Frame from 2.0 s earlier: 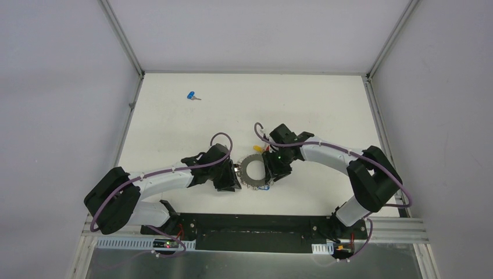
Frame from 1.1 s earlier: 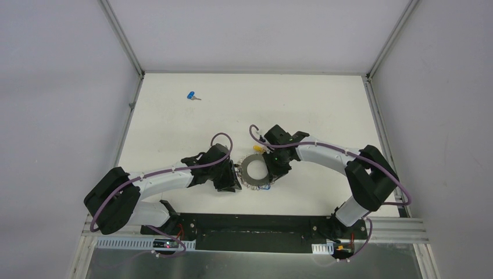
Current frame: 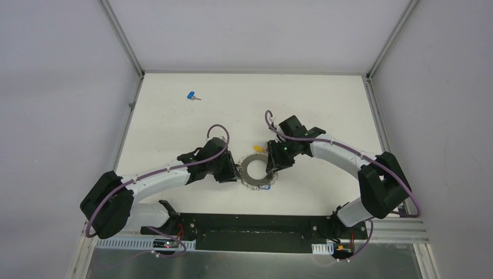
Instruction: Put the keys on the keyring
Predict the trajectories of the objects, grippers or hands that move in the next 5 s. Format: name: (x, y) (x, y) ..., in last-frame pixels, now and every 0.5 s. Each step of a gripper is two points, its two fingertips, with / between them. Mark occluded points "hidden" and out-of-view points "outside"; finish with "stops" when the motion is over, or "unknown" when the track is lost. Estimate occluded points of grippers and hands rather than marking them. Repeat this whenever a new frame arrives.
metal keyring disc with tagged keys: (257, 170) (252, 170) (244, 170) (234, 167) (230, 167) (229, 167) (232, 180) (234, 185) stops
robot's left gripper: (237, 178)/(241, 176) (239, 173)/(242, 171) (240, 173)/(243, 172) (237, 172)/(241, 170) (214, 172)/(228, 166) (201, 177)/(217, 169) (202, 182)/(216, 175) (210, 182)/(221, 176) (219, 178)/(224, 174) (230, 176)/(236, 174) (232, 177)/(239, 175)
robot's right gripper: (267, 171)/(273, 170) (271, 170)/(277, 170) (270, 180)/(272, 180) (259, 186)/(266, 185) (249, 158)/(258, 157) (234, 150)/(241, 147) (247, 174)/(250, 174) (248, 171)/(254, 170) (252, 168)/(256, 168) (253, 176)/(257, 176) (250, 177)/(253, 177)

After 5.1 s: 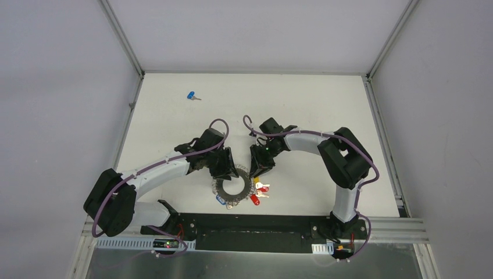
metal keyring disc with tagged keys: (233, 186) (233, 185) (233, 185) (230, 177) (245, 174) (246, 175) (250, 179) stops
robot's left gripper: (232, 177)/(239, 175) (232, 177)/(239, 175) (231, 177)/(238, 175) (230, 176)/(237, 174) (226, 162)/(233, 162) (239, 155)/(244, 158) (243, 156)/(245, 162) (244, 159)/(246, 169) (250, 167)/(251, 172) (251, 166)/(252, 169) (244, 159)/(245, 162)
robot's right gripper: (250, 176)/(253, 176) (251, 171)/(254, 171) (249, 174)/(251, 174) (248, 170)/(248, 170) (249, 158)/(249, 158) (251, 159)/(251, 159) (253, 163)/(253, 163) stops

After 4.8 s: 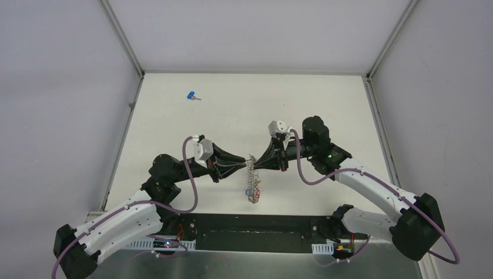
robot's left gripper: (245, 159)/(246, 163) (243, 163)/(245, 168) (240, 163)/(245, 168) (226, 170)/(242, 173) (226, 184)/(242, 181) (232, 182)/(243, 181) (238, 184)/(245, 184) (240, 188)/(246, 189) (242, 191)/(248, 191) (243, 191)/(246, 191) (242, 193)/(243, 193)
robot's right gripper: (253, 166)/(253, 166) (257, 171)/(257, 171) (275, 175)/(275, 175) (269, 170)/(281, 165) (270, 170)/(281, 171) (265, 180)/(274, 182) (267, 180)/(277, 182) stops

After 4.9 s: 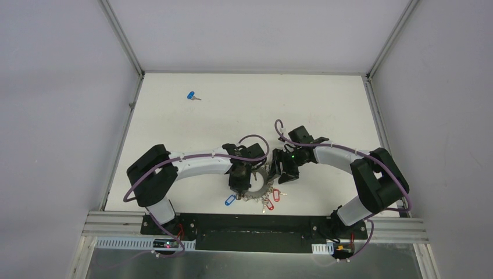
metal keyring disc with tagged keys: (253, 181) (254, 180) (240, 180) (239, 178) (250, 175) (253, 173) (256, 171) (258, 170) (258, 174) (258, 178) (261, 178)
robot's left gripper: (241, 193)/(244, 193) (241, 190)/(241, 190) (239, 168)/(239, 169) (246, 162)/(246, 162) (253, 160)/(253, 160) (250, 157)/(251, 158) (251, 156)/(251, 156) (249, 156)/(251, 157) (242, 156)/(251, 159) (239, 162)/(248, 163) (242, 166)/(250, 167)
robot's right gripper: (268, 180)/(278, 182) (268, 178)/(279, 180) (268, 156)/(279, 152) (267, 159)/(272, 142) (262, 169)/(264, 155) (251, 177)/(260, 160) (257, 165)/(259, 163) (260, 169)/(262, 166) (261, 178)/(263, 174) (262, 179)/(263, 175) (266, 174)/(267, 170)

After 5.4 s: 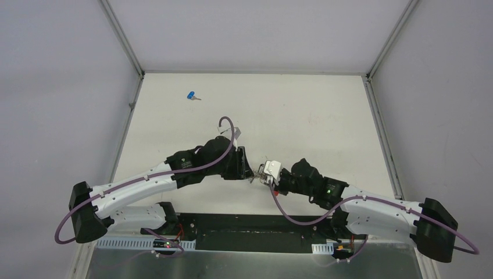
robot's left gripper: (246, 174)/(253, 174) (245, 180)/(251, 180) (250, 179)/(256, 177) (255, 175)/(258, 174) (255, 169)/(256, 169) (251, 167)/(257, 169) (253, 167)/(258, 176) (257, 170)/(260, 180) (260, 172)/(262, 181) (259, 174)/(259, 177) (253, 171)/(254, 172)

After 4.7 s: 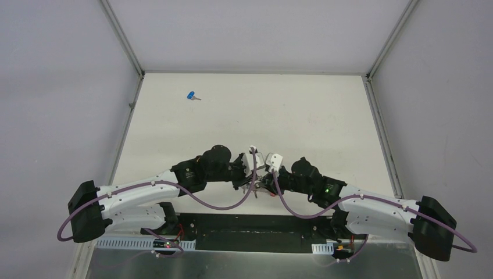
metal keyring disc with tagged keys: (261, 182) (261, 182) (260, 183) (261, 183) (261, 183) (261, 184) (260, 186) (261, 187) (262, 187) (265, 188) (268, 190)
robot's left gripper: (257, 174)/(258, 176) (252, 171)/(252, 171) (252, 171)/(254, 177) (259, 176)/(260, 183) (262, 178)/(262, 180) (261, 181)/(261, 181) (256, 182)/(256, 182) (255, 182)/(255, 185) (257, 182)/(257, 187) (254, 174)/(256, 182) (257, 167)/(259, 176)

